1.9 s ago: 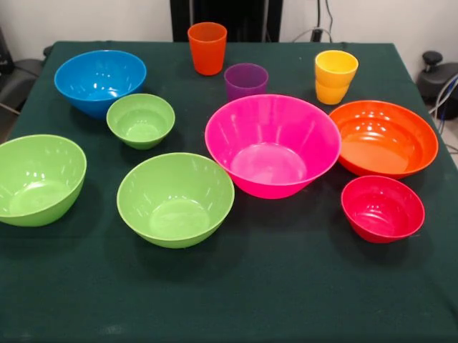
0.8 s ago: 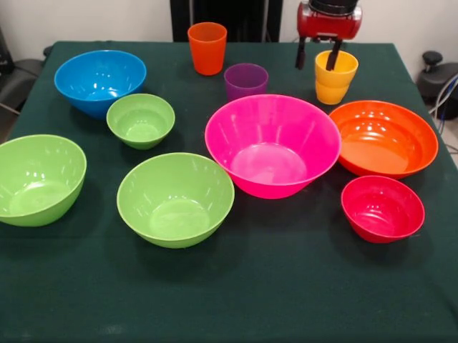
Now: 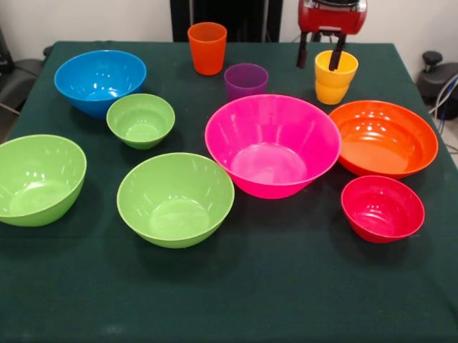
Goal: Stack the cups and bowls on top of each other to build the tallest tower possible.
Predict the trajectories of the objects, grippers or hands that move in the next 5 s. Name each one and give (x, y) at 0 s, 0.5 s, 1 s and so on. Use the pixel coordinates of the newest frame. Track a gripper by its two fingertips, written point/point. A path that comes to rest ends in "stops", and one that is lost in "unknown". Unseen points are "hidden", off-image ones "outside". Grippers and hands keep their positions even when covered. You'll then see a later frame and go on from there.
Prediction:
red robot gripper: (300, 68)/(333, 70) (297, 70)/(329, 73) (309, 72)/(342, 75) (335, 72)/(369, 75) (327, 78)/(364, 83) (294, 87)/(332, 94) (297, 94)/(335, 103) (299, 99)/(336, 109) (300, 102)/(336, 112) (308, 97)/(344, 108) (324, 85)/(358, 98)

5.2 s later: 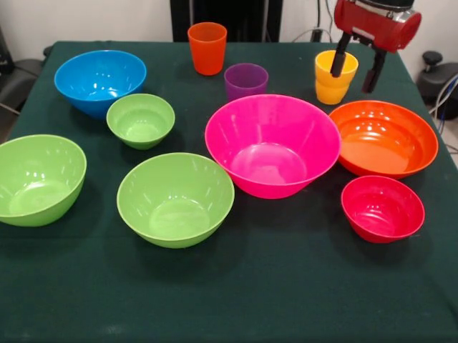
red robot gripper: (335, 76)/(367, 92) (321, 72)/(347, 91) (298, 80)/(321, 102) (295, 103)/(319, 126) (314, 132)/(344, 155) (334, 156)/(368, 180) (341, 166)/(377, 190) (341, 164)/(376, 188) (342, 162)/(376, 187) (344, 156)/(380, 181) (346, 144)/(384, 168)

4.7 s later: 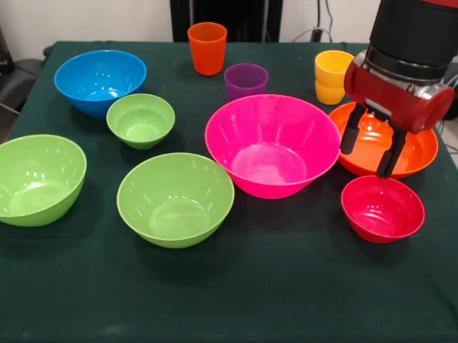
red robot gripper: (345, 152)/(382, 177) (347, 138)/(385, 162) (343, 127)/(382, 152) (335, 125)/(371, 150) (332, 126)/(366, 151) (317, 133)/(348, 158) (296, 140)/(324, 166) (285, 153)/(311, 179) (282, 163)/(307, 189) (282, 165)/(306, 191) (281, 168)/(305, 193)

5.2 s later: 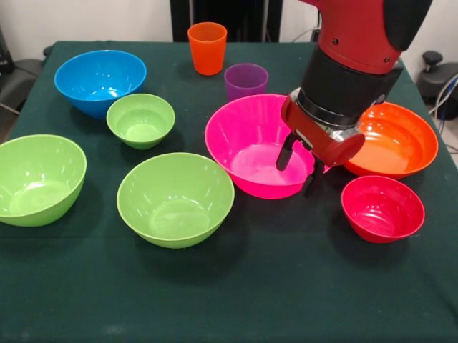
large pink bowl: (273, 146) (273, 146) (273, 146) (272, 148) (272, 149) (272, 149) (272, 149) (269, 148) (263, 147) (265, 148) (268, 149)
large green bowl: (175, 200) (175, 200) (175, 200) (174, 203) (173, 203) (173, 203) (173, 203) (172, 205) (169, 207) stops
red robot gripper: (280, 169)/(305, 195) (284, 182)/(311, 208) (289, 184)/(316, 212) (295, 185)/(322, 212) (296, 185)/(323, 211) (282, 185)/(308, 211) (272, 185)/(298, 211) (275, 184)/(296, 206) (282, 181)/(295, 198) (287, 181)/(301, 198) (297, 181)/(312, 197)

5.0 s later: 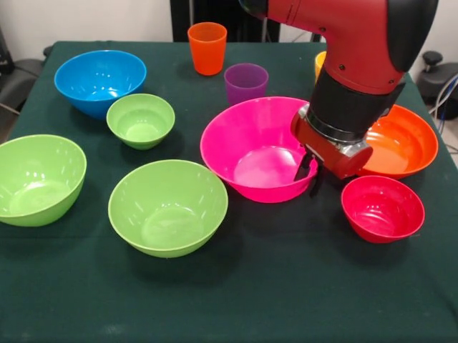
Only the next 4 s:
large pink bowl: (268, 149) (276, 152) (280, 153) (281, 148) (286, 143) (290, 141) (290, 139) (291, 134) (294, 129)
shallow orange bowl: (383, 139) (383, 139) (383, 139) (383, 139) (385, 139) (390, 138) stops
red robot gripper: (298, 182)/(313, 197) (309, 177)/(323, 192) (318, 168)/(329, 183) (322, 157)/(332, 172) (328, 150)/(337, 165) (332, 145)/(339, 161) (332, 143)/(340, 159) (331, 135)/(339, 154) (332, 127)/(339, 147)

